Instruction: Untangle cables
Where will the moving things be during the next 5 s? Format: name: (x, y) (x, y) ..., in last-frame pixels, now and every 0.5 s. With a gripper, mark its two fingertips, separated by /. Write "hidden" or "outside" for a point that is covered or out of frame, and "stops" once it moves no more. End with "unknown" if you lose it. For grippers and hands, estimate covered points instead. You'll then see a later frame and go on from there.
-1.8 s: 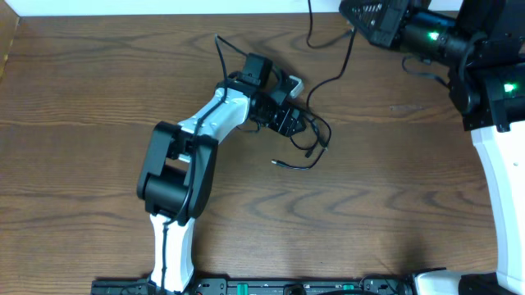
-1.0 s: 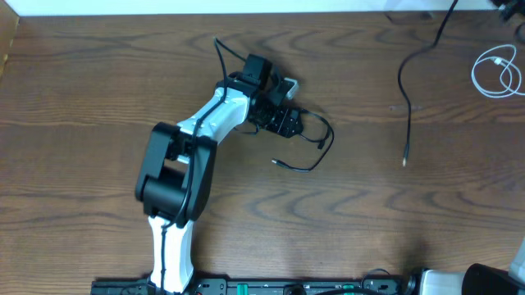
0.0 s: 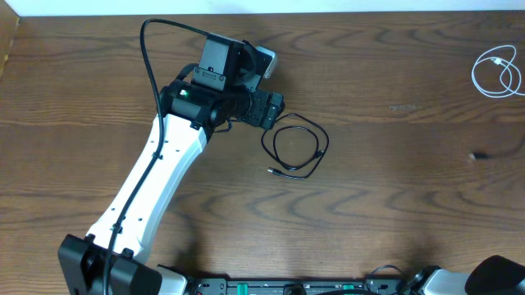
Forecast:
long black cable: (510, 151) (504, 135) (498, 119) (493, 107) stops
robot's left gripper: (250, 92)/(281, 108) (256, 94)/(287, 111) (254, 91)/(291, 111) (252, 101)/(288, 120) (248, 123)/(279, 134) (245, 137)/(263, 142) (249, 142)/(267, 145) (261, 141)/(263, 141) (264, 113)/(265, 113) (264, 95)/(266, 95) (218, 92)/(237, 91)
robot's right gripper: outside outside outside (500, 39)/(517, 71) (407, 60)/(436, 79) (377, 70)/(402, 78) (369, 73)/(392, 78) (367, 74)/(389, 80) (353, 88)/(372, 89) (324, 103)/(342, 98) (308, 133)/(327, 127)

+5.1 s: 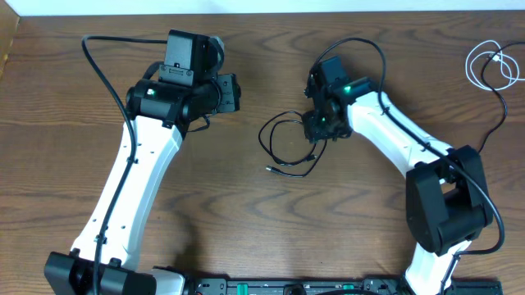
coiled black cable: (294, 145) (294, 145) (294, 145) (297, 147) (305, 140) (355, 106) (442, 102) (487, 111) (501, 119) (497, 123) (497, 123)
robot's left gripper: (217, 92)/(239, 92) (215, 94)/(240, 93) (215, 95)/(240, 94) (215, 95)/(240, 94) (215, 95)/(240, 94) (215, 94)/(240, 94) (215, 93)/(240, 93) (215, 93)/(240, 93) (215, 94)/(240, 93) (206, 94)/(249, 92) (203, 93)/(245, 92)
robot's right gripper: (307, 134)/(326, 130) (309, 143)/(331, 142) (309, 144)/(332, 145) (320, 150)/(331, 150) (333, 134)/(333, 134) (372, 69)/(372, 69) (497, 31)/(497, 31) outside outside outside (438, 50)/(474, 56)

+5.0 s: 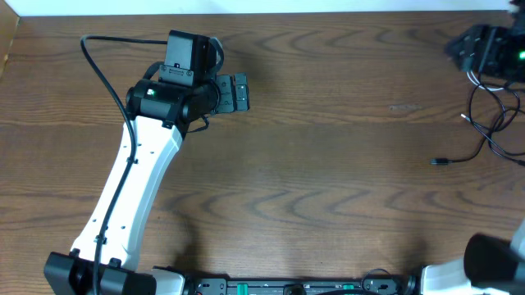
robot's left gripper: (203, 93)/(246, 92) (203, 93)/(245, 92) (203, 93)/(245, 92) (202, 93)/(245, 92) (202, 93)/(244, 92) (202, 93)/(244, 92) (202, 93)/(244, 92) (202, 93)/(244, 92) (202, 93)/(244, 92) (202, 93)/(244, 92) (187, 91)/(231, 89)
robot's right gripper: (443, 49)/(476, 55) (404, 70)/(452, 72) (401, 102)/(450, 102) (400, 114)/(453, 96) (404, 140)/(460, 127) (392, 155)/(444, 144) (386, 162)/(435, 153) (384, 168)/(429, 161) stops

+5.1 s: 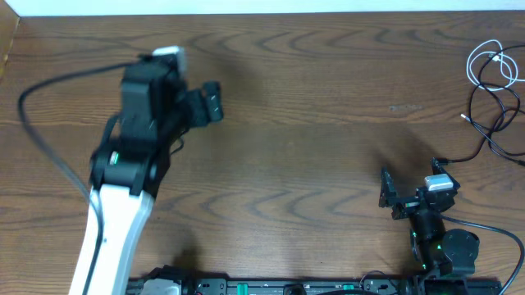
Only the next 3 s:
robot's left gripper: (172, 91)/(216, 88) (144, 134)/(190, 136) (147, 158)/(193, 160) (149, 165)/(193, 168) stops

